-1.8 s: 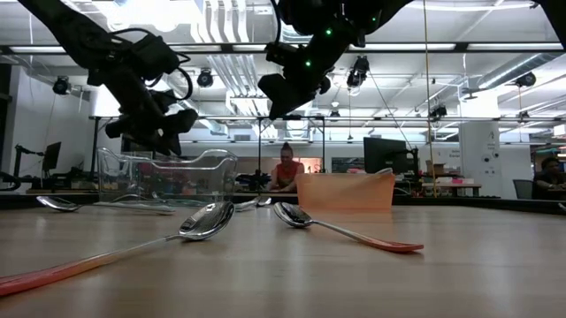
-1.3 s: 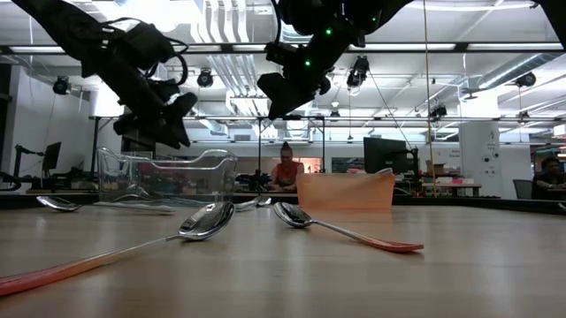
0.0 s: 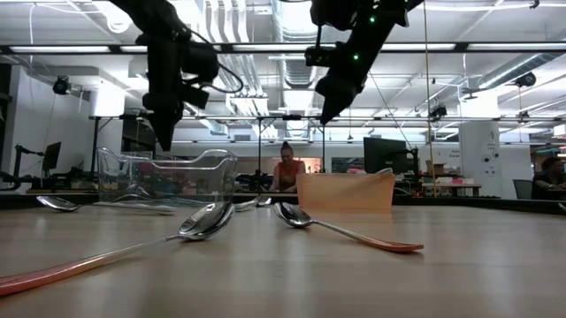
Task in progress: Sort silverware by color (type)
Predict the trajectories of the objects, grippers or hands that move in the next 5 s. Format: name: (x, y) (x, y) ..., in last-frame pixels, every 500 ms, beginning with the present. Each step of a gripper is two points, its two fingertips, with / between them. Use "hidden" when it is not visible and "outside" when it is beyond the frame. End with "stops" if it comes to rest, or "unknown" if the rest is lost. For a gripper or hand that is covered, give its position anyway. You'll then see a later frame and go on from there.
robot's left gripper: (165, 150)/(164, 150) (154, 165)/(153, 165) (148, 176)/(147, 176) (157, 184)/(156, 185) (154, 197)/(153, 197) (160, 198)/(159, 199) (166, 188)/(164, 188) (163, 194)/(161, 193) (161, 202)/(159, 201) stops

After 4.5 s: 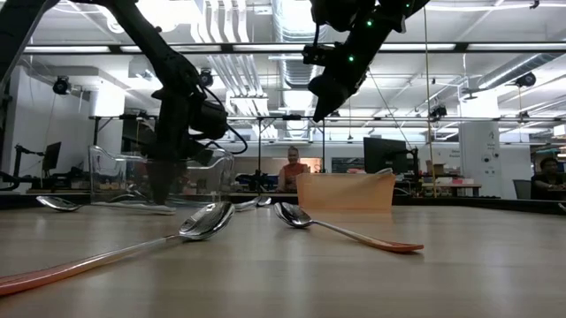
silver spoon: (168, 197) (166, 196) (164, 194) (166, 182) (185, 125) (208, 70) (231, 47) (243, 64) (258, 73) (273, 73) (274, 73)
robot's left gripper: (158, 204)/(156, 204) (158, 204)/(156, 204) (157, 204)/(157, 204) (161, 193)/(161, 193) (177, 149)/(177, 149) (225, 23)/(225, 23) (233, 54)/(233, 54) (245, 59)/(245, 59) (262, 64)/(262, 64) (275, 64)/(275, 64) (274, 64)/(275, 63)
robot's right gripper: (315, 122)/(319, 118) (315, 122)/(319, 118) (315, 122)/(319, 118) (315, 122)/(319, 118) (311, 119)/(316, 115) (272, 92)/(277, 92) (259, 50)/(265, 56) (258, 34)/(264, 40) (261, 35)/(268, 41) (266, 41)/(269, 43) (267, 42)/(267, 43)

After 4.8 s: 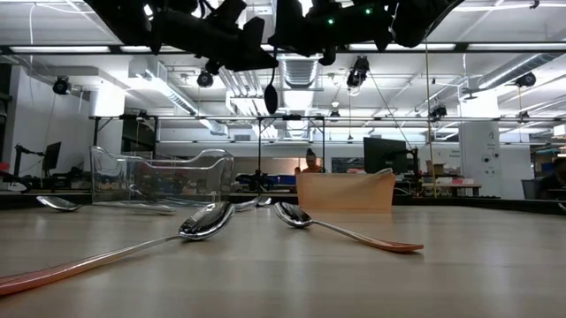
silver spoon: (273, 72) (274, 73) (288, 50) (301, 26) (310, 13) (310, 14) (310, 17) hidden hidden hidden (310, 26)
robot's left gripper: (274, 64)/(274, 64) (273, 66)/(276, 65) (258, 58)/(261, 57) outside (301, 20)/(295, 8) (325, 14)/outside (321, 4)/(318, 1) (319, 2)/(319, 1) outside outside (319, 4)/(319, 4)
robot's right gripper: (267, 42)/(267, 43) (268, 43)/(268, 43) (285, 33)/(285, 33) outside outside outside outside outside outside outside outside

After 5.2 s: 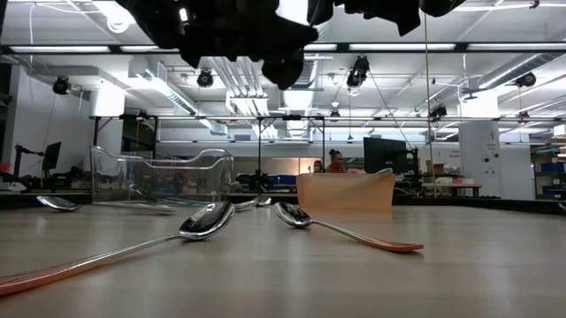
silver spoon: (310, 26) (245, 78) (188, 126) (167, 158) (166, 175) (168, 187) (171, 192) (173, 196) stops
robot's left gripper: (314, 33)/(314, 33) (254, 92)/(254, 92) (177, 133)/(177, 133) (162, 159)/(162, 159) (164, 171)/(164, 171) (162, 185)/(162, 185) (170, 188)/(170, 188) (171, 190)/(170, 190) (187, 162)/(187, 162) (228, 121)/(228, 121) (232, 113)/(232, 113)
robot's right gripper: outside outside outside outside outside/(292, 0) outside/(293, 2) outside/(293, 2) outside/(293, 3) (297, 0)/(290, 15) (289, 18)/(289, 35) (290, 16)/(290, 36)

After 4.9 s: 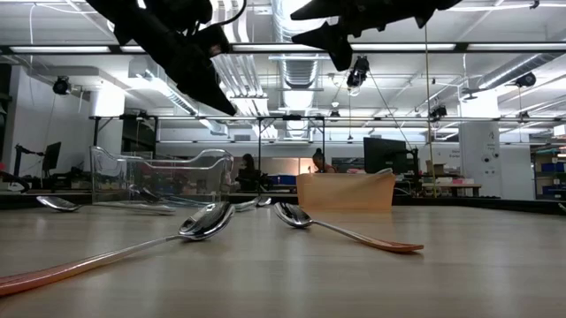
orange-handled spoon: (343, 230) (343, 230) (343, 230) (343, 230) (343, 230) (343, 230) (343, 230) (344, 228) (342, 171) (336, 80) (288, 12)
robot's left gripper: (232, 113)/(232, 113) (247, 104)/(247, 104) (253, 101)/(253, 101) (299, 55)/(299, 55) (283, 41)/(283, 41) outside outside outside (246, 18)/(246, 18) (246, 28)/(246, 28) outside
robot's right gripper: (290, 19)/(291, 39) outside/(281, 16) (293, 29)/(297, 57) (353, 104)/(363, 126) (371, 134)/(385, 151) (329, 159)/(352, 171) (313, 230)/(339, 229) (328, 234)/(330, 233) (384, 172)/(384, 171) (329, 83)/(330, 83) outside

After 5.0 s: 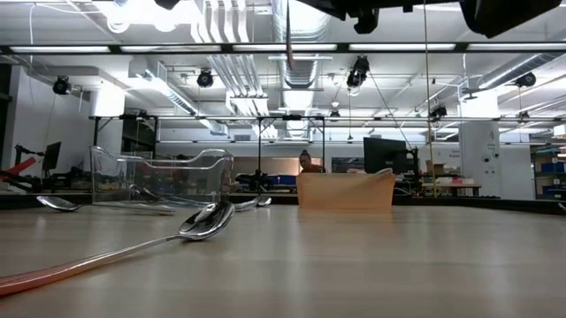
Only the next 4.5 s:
orange-handled spoon: (288, 12) (265, 12) (264, 18) (259, 34) (256, 34) (251, 28) (243, 27) (239, 30) (237, 31) (214, 17)
robot's left gripper: outside outside outside (248, 1)/outside (252, 1)/(253, 0) (247, 0)/(248, 0) outside (239, 2)/(239, 2) (237, 3)/(237, 3) outside
robot's right gripper: outside outside (259, 7)/(259, 8) (256, 29)/(256, 29) (250, 31)/(251, 32) (248, 26)/(248, 27) (238, 26)/(238, 26) (234, 34)/(235, 34) (232, 35)/(234, 36) (237, 39)/(248, 36)

